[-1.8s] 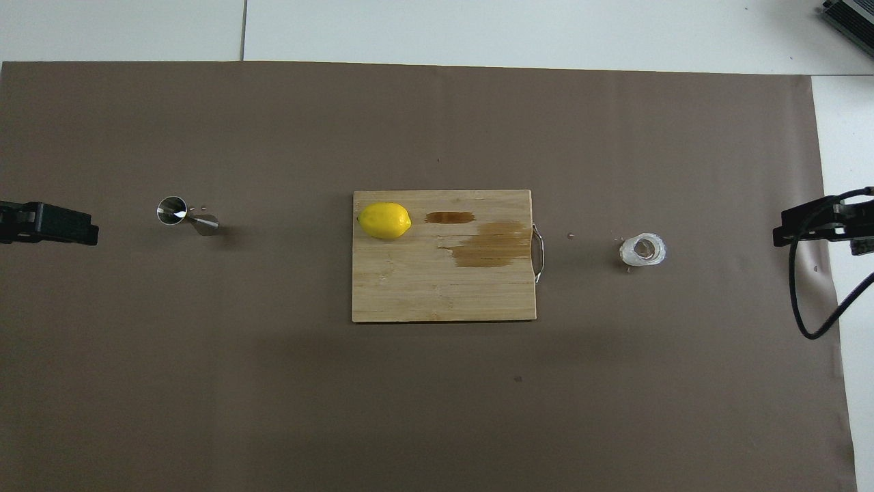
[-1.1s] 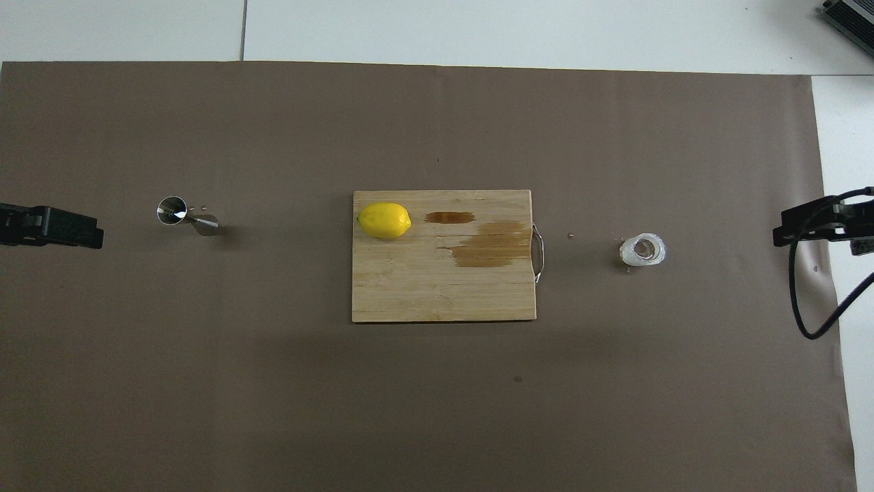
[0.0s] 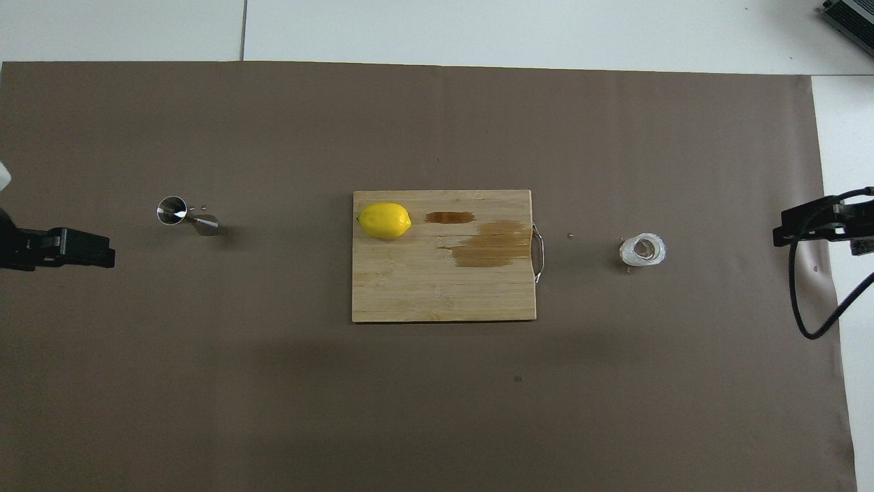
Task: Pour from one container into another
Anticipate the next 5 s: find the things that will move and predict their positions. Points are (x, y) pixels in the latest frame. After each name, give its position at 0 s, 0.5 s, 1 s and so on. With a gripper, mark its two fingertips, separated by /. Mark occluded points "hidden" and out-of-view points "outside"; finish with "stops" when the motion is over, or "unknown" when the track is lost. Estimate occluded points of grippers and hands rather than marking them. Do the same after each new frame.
robot's left gripper: (106, 257)/(31, 261) (131, 214)/(71, 241) (137, 180)/(104, 231) (131, 164)/(125, 225) (145, 169)/(149, 225) (149, 170)/(159, 221) (155, 177)/(169, 224) (164, 184)/(177, 232) (165, 187)/(176, 235) (167, 184)/(179, 229) (173, 189)/(182, 223)

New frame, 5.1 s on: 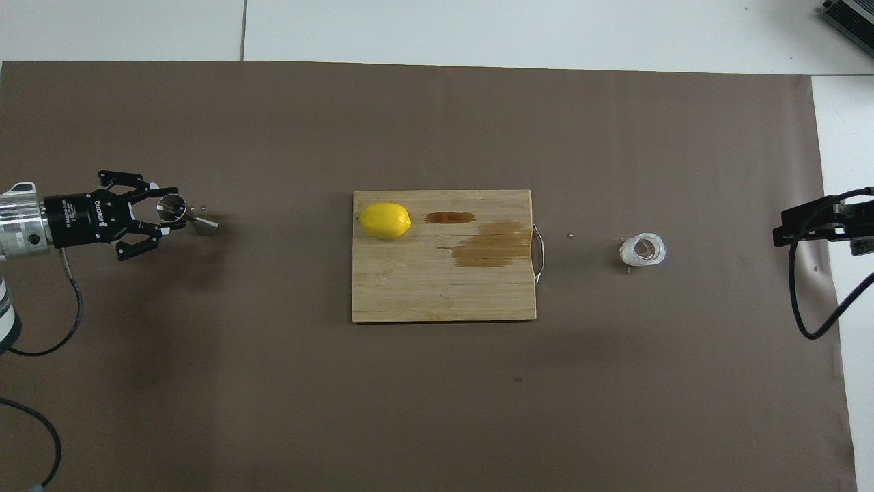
steel jigger: (186, 216) (186, 215) (182, 200) (239, 181) (325, 179) (403, 186) (452, 206) (471, 228) (477, 236) (480, 241) (482, 244)
robot's left gripper: (174, 190)/(182, 221) (174, 192)/(181, 218) (170, 176)/(177, 204) (228, 156)/(234, 186) (317, 152)/(323, 182) (406, 155)/(418, 183) (436, 177)/(455, 200) (467, 214)/(485, 236) (469, 216)/(487, 239) (473, 222)/(490, 244) (475, 223)/(494, 247)

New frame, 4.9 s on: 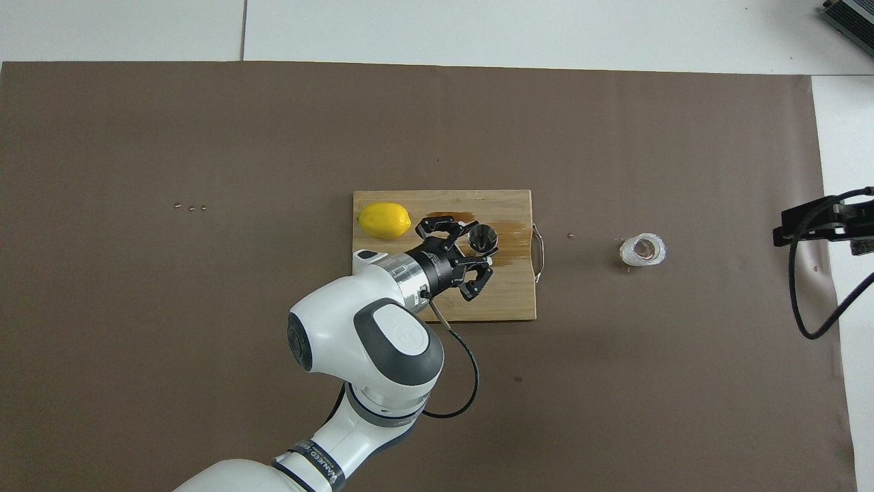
robot's left gripper: (475, 223)/(493, 246) (463, 215)/(495, 257) (471, 217)/(503, 260) (485, 213)/(518, 259) (471, 185)/(503, 236) (423, 149)/(441, 208) (384, 164)/(381, 225) (304, 164)/(290, 227) (262, 173)/(231, 228) (236, 193)/(188, 230) (181, 202)/(122, 220)

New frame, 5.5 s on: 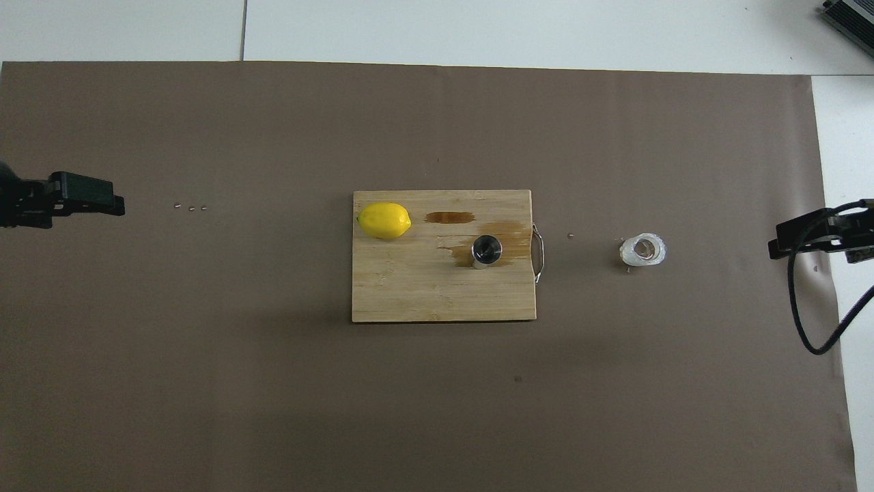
small clear glass: (642, 250) (642, 250) (642, 250) (642, 250) (642, 250) (642, 250) (627, 243) (596, 229) (552, 223) (536, 231) (523, 234)
robot's left gripper: (114, 206)/(46, 218) (85, 229)/(7, 233) (78, 242)/outside (83, 241)/(3, 245) stops
robot's right gripper: (847, 254)/(775, 250) (809, 217)/(770, 266) (715, 218)/(710, 274) (677, 222)/(677, 272) (649, 226)/(648, 272) (638, 225)/(637, 271) (630, 237)/(629, 262) (596, 217)/(595, 243) (552, 211)/(549, 239) (534, 222)/(532, 250) (527, 220)/(526, 249)

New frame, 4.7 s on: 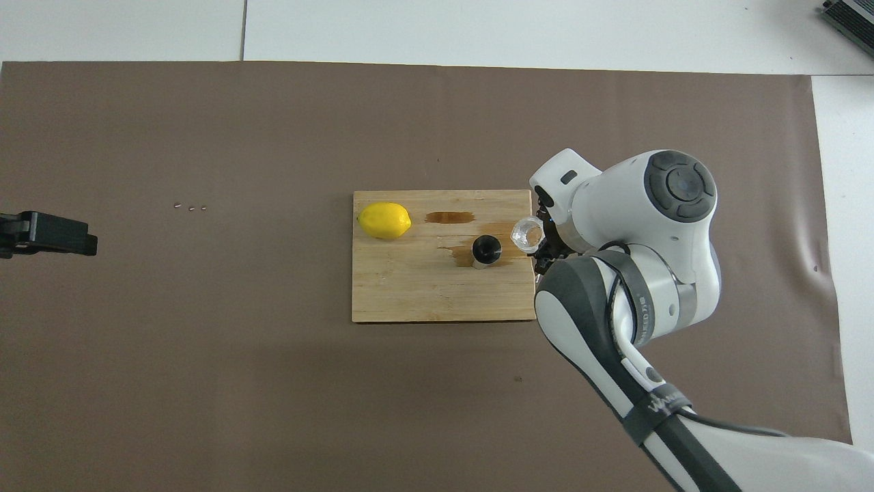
small clear glass: (530, 235) (518, 234) (508, 239) (510, 239) (506, 241) hidden hidden hidden hidden (514, 228) (551, 212)
robot's right gripper: (534, 223)/(533, 252) (525, 219)/(525, 248) (518, 221)/(520, 250) (519, 220)/(522, 249) (522, 218)/(526, 247) (520, 220)/(524, 249) (519, 224)/(523, 254) (518, 220)/(521, 250) (513, 217)/(513, 247) (523, 211)/(521, 241) (555, 193)/(553, 223)

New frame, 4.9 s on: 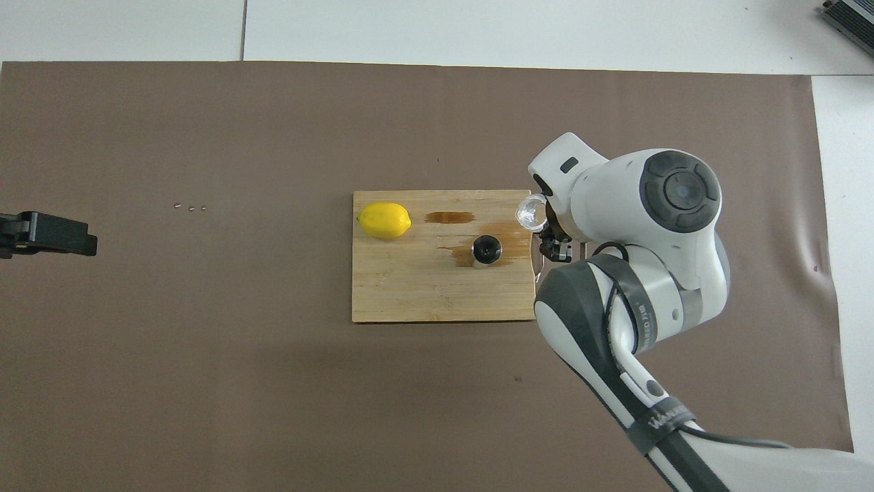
small clear glass: (535, 213) (596, 211) (633, 219) (635, 236) (633, 244) stops
robot's right gripper: (544, 198)/(542, 228) (593, 188)/(590, 217) (629, 208)/(625, 235) (625, 224)/(620, 250) (625, 232)/(622, 259) (631, 213)/(624, 260) (626, 211)/(614, 260) (656, 220)/(629, 260) (734, 220)/(684, 247) (812, 236)/(748, 240) (854, 251)/(786, 250)

